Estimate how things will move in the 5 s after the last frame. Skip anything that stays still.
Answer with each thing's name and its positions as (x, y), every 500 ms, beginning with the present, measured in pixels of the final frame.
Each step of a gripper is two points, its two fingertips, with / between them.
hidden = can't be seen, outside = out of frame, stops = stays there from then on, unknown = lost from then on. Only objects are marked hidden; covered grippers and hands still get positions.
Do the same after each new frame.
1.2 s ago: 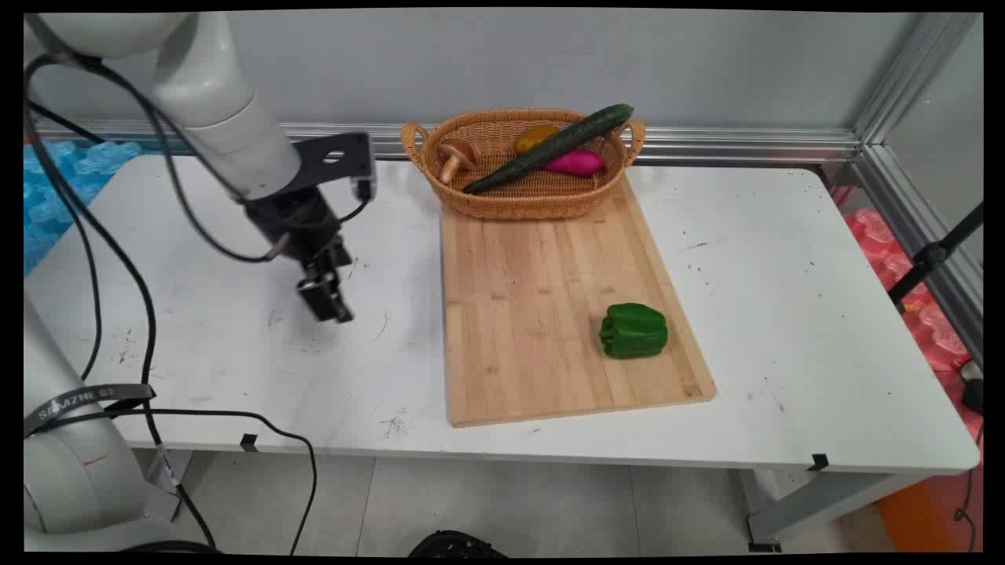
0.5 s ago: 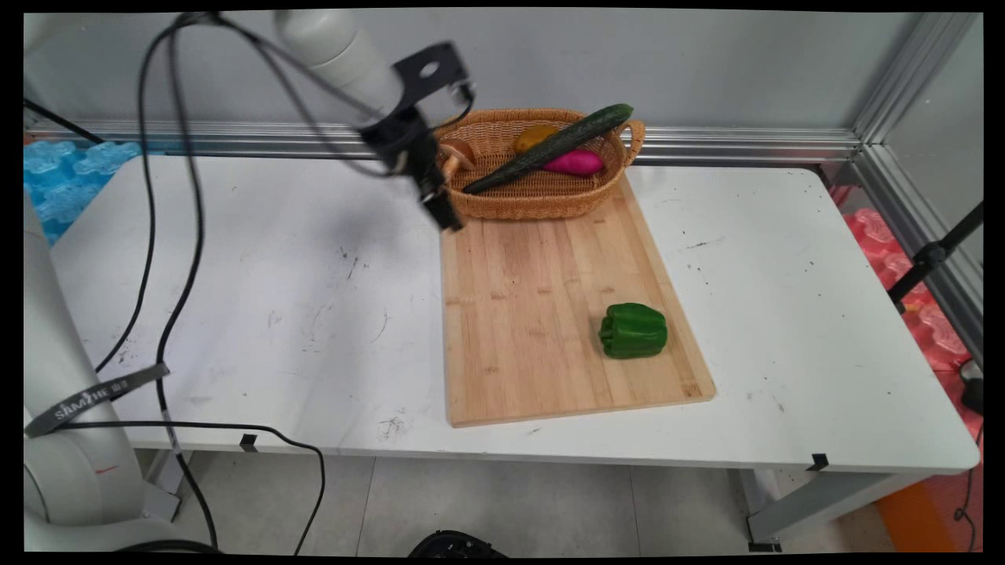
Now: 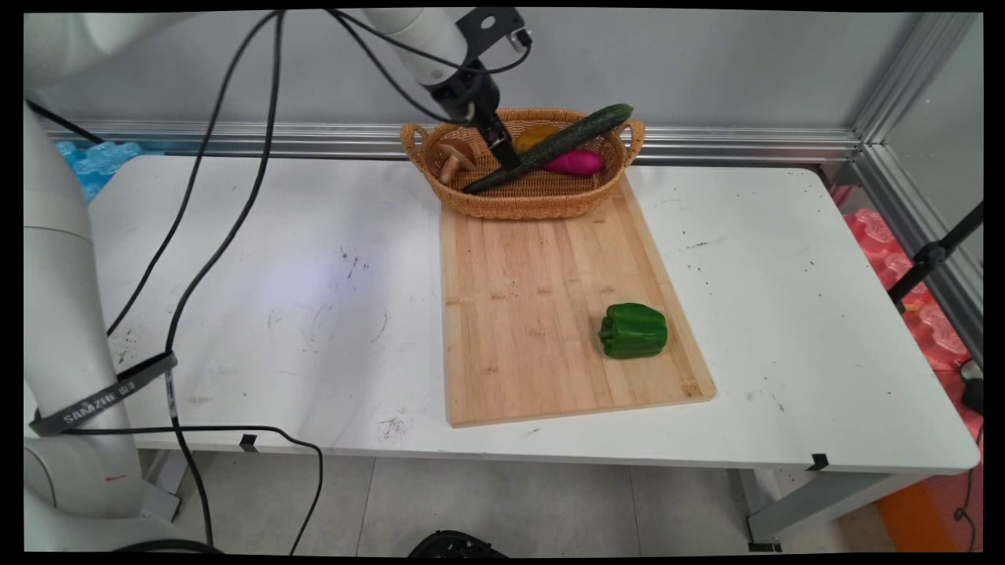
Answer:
long dark green cucumber: (556, 146) (556, 146) (556, 146) (557, 147) (558, 148) (566, 133) (597, 103) (616, 119) (623, 166) (588, 221) (579, 251)
robot gripper: (513, 169)/(506, 148) (527, 169)/(517, 147) (529, 176)/(517, 151) (531, 178)/(520, 156) (532, 179)/(522, 160) (539, 163)/(530, 146) (568, 135)/(558, 117) (586, 153)/(577, 132) (591, 201)/(583, 178) (558, 251)/(550, 228) (549, 278)/(543, 254)

